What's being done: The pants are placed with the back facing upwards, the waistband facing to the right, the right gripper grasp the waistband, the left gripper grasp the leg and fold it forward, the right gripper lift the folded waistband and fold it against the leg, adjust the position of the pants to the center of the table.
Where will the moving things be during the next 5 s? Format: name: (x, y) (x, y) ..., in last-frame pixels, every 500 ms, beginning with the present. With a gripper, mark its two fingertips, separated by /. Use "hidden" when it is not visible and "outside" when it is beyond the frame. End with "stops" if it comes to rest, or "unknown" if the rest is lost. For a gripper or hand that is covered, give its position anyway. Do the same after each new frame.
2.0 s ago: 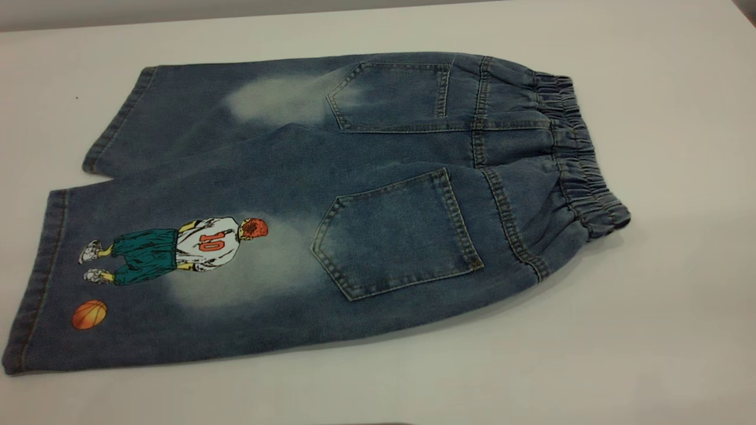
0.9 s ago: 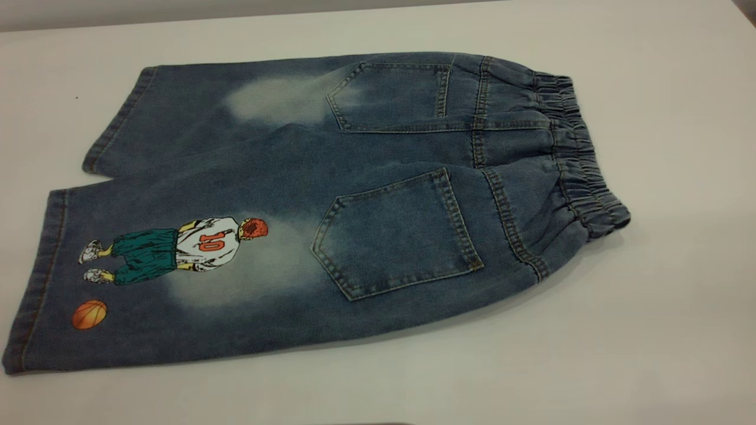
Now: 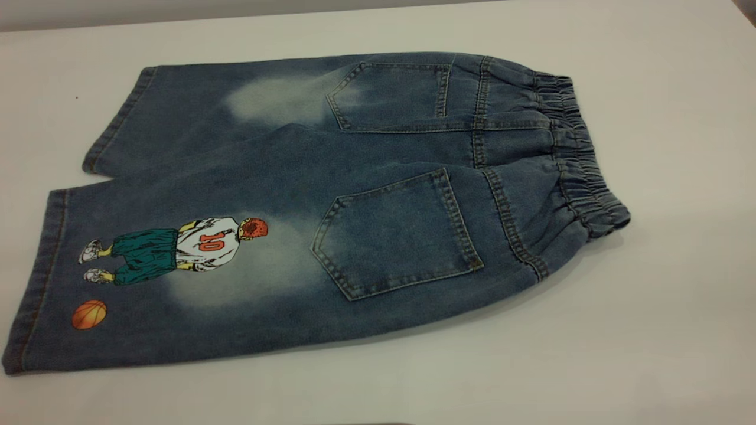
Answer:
robot's left gripper: outside outside outside (40, 106)/(90, 98) (99, 138)/(146, 134) (98, 135)/(146, 131) (98, 134)/(146, 131) (98, 134)/(145, 130) (60, 160)/(109, 165) outside/(10, 332) (5, 319)/(45, 349)
robot's right gripper: outside outside (713, 131)/outside (574, 191)/(618, 225) (574, 199)/(614, 232) (590, 198)/(624, 235) (580, 202)/(611, 239) (563, 192)/(587, 227) (578, 218)/(580, 220) (569, 206)/(571, 208) (569, 203)/(570, 206)

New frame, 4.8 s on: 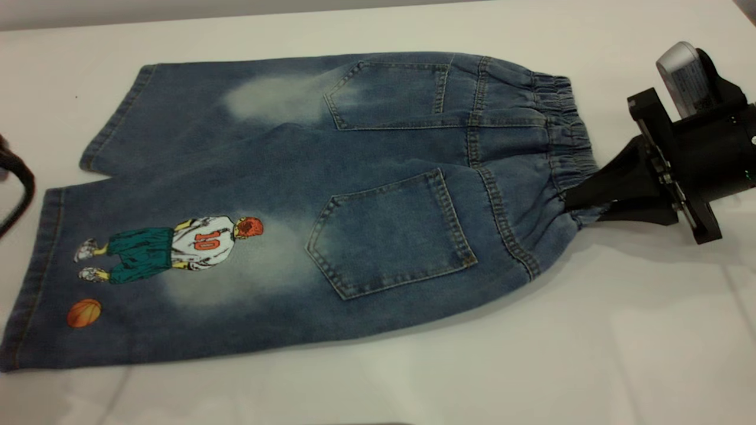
blue denim pants: (310, 202) (310, 200) (310, 199) (315, 198) (327, 198) (336, 160) (356, 137) stops
robot's left gripper: outside/(20, 331) (30, 335)/(66, 363) (53, 334)/(87, 358) (79, 333)/(83, 335) (64, 260)/(68, 263) (10, 82)/(16, 84) (128, 48)/(133, 49) (166, 62)/(171, 62) (173, 71)/(187, 73) (136, 54)/(179, 61) (135, 49)/(175, 56)
robot's right gripper: (569, 204)/(571, 207) (569, 203)/(570, 206) (568, 202)/(570, 205) (563, 195)/(565, 199) (578, 176)/(580, 179) (603, 148)/(604, 152) (584, 107)/(585, 111) (585, 118)/(585, 121) (583, 103)/(587, 119) (553, 41)/(562, 98) (563, 149)/(592, 199)

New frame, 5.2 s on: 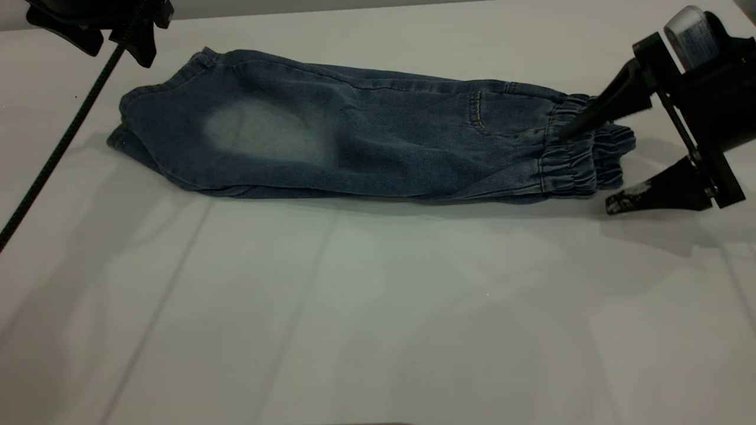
blue denim pants: (359, 132) (356, 131) (353, 129) (345, 127) (354, 121) (375, 117) (391, 123) (394, 130) (390, 135) (375, 138) (356, 145)
robot's left gripper: (136, 50)/(176, 57) (137, 50)/(176, 57) (139, 54)/(179, 59) (224, 68)/(261, 78) (361, 131)/(396, 147) (459, 146)/(495, 166) (410, 113)/(441, 130) (442, 145)/(472, 162) outside outside outside
robot's right gripper: (564, 146)/(596, 197) (561, 151)/(588, 203) (561, 144)/(578, 186) (567, 149)/(569, 155) (554, 65)/(555, 72) outside outside outside outside outside (323, 55)/(330, 57)

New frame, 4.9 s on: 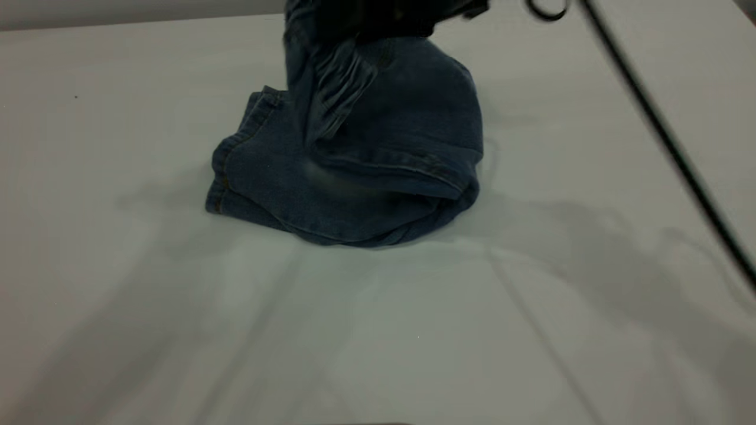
blue denim pants: (358, 142) (347, 159) (340, 159) (334, 159) (350, 162) (366, 165) stops
robot's right gripper: (327, 40)/(334, 42) (287, 64)/(319, 74) (239, 78)/(292, 91) (236, 116)/(287, 123) (270, 184)/(313, 196) (323, 213)/(368, 212) (280, 78)/(330, 71) outside outside outside outside

